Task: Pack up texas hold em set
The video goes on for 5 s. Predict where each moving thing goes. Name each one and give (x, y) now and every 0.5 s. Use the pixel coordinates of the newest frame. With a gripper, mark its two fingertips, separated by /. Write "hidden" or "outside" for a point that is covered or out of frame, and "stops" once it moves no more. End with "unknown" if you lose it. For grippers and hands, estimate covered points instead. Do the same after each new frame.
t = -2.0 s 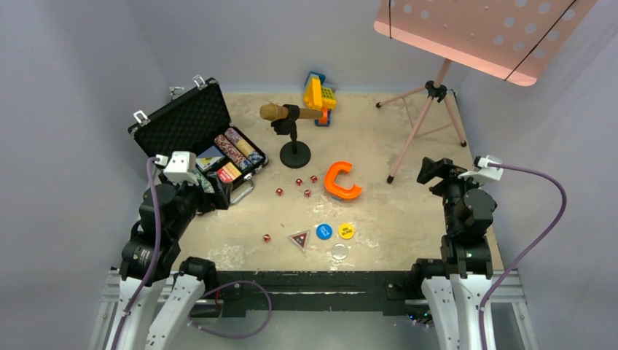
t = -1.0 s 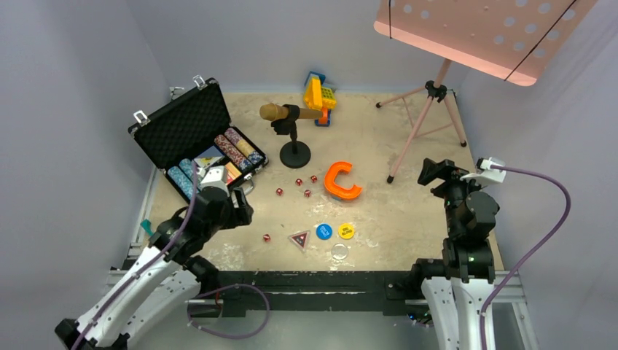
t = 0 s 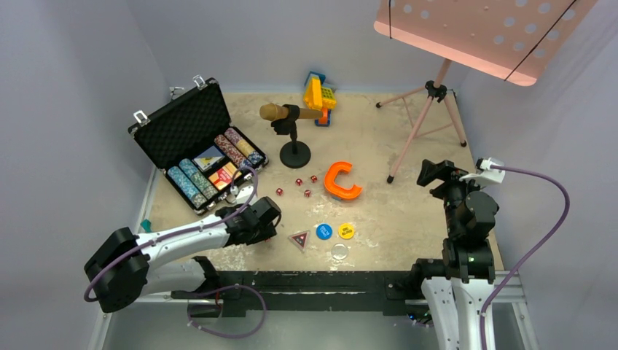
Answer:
robot's left gripper: (258, 234)/(271, 229) (260, 236)/(267, 234) (260, 224)/(262, 223) (234, 168)/(236, 166) (230, 155)/(232, 154) (223, 152)/(225, 151) (222, 157)/(224, 156) (223, 159)/(225, 157) stops

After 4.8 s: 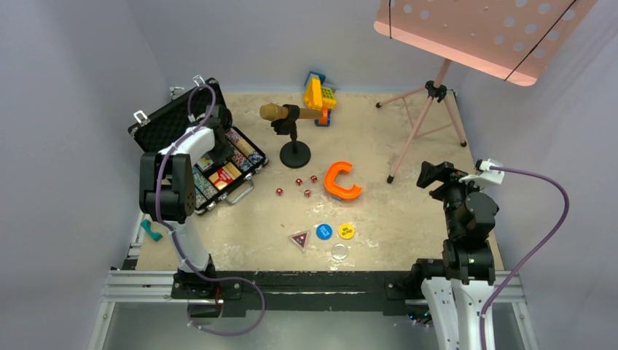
robot's left gripper: (221, 162)/(226, 159) (217, 164)/(227, 158) (221, 154)/(235, 147) (246, 176)/(261, 171) (261, 186)/(281, 190) (272, 186)/(288, 195) (276, 186)/(287, 192) (275, 189)/(284, 194) (277, 190)/(283, 193) (275, 191)/(278, 193) (238, 186)/(241, 186)

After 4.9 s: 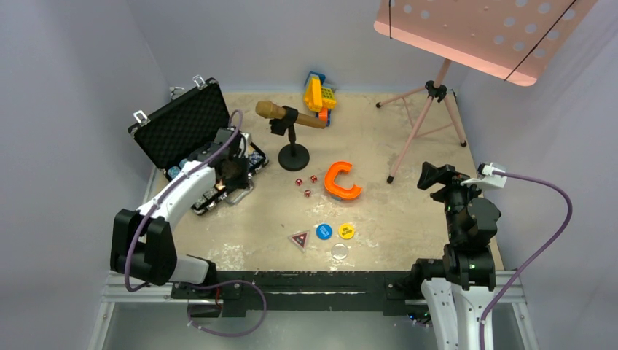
robot's left gripper: (244, 186)/(247, 186) (212, 173)/(216, 172) (219, 159)/(222, 157) (222, 157)/(225, 156) (221, 157)/(224, 156) (221, 156)/(224, 154) (213, 155)/(216, 153) (215, 166)/(217, 164) (218, 164)/(221, 163) stops

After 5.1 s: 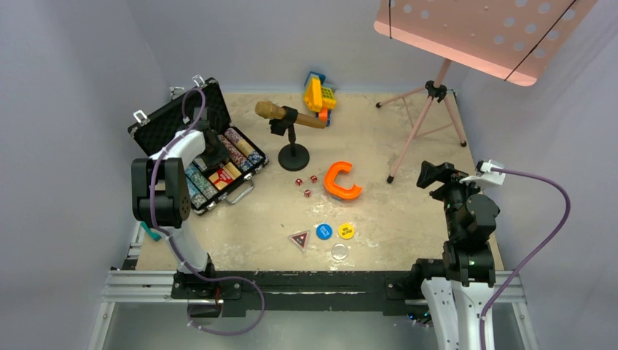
robot's left gripper: (217, 166)/(225, 161) (213, 161)/(223, 155) (228, 152)/(244, 147) (264, 181)/(280, 181) (306, 185)/(318, 190) (303, 189)/(312, 194) (305, 190)/(311, 194) (305, 192)/(309, 193) (288, 191)/(292, 192) (241, 178)/(245, 177) (213, 161)/(217, 159)

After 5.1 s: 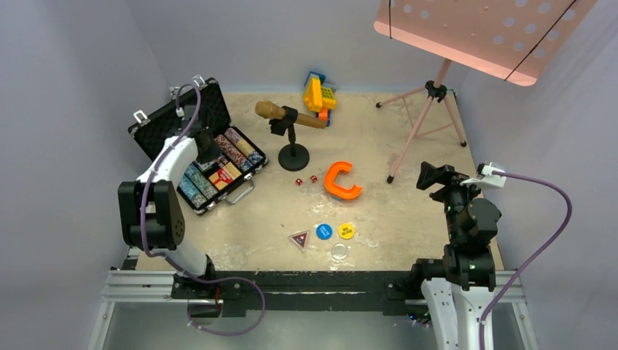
robot's left gripper: (210, 159)/(214, 157) (209, 163)/(213, 161) (211, 165)/(215, 163) (212, 166)/(216, 164) (214, 168)/(218, 166) (214, 168)/(218, 166) (212, 168)/(219, 165) (207, 163)/(218, 158) (224, 158)/(242, 153) (274, 174)/(289, 177) (292, 178)/(306, 184)

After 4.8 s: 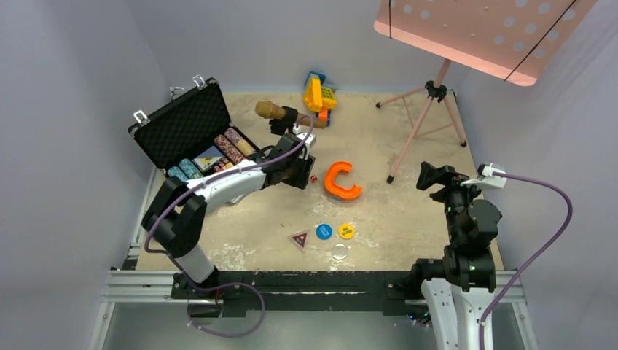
robot's left gripper: (293, 176)/(306, 181) (292, 178)/(304, 184) (294, 179)/(303, 184) (294, 180)/(301, 184) (296, 181)/(300, 183) (273, 183)/(278, 184) (222, 179)/(227, 178) (204, 165)/(209, 163) (206, 166)/(210, 164) (208, 169)/(213, 168) (210, 171)/(214, 169)

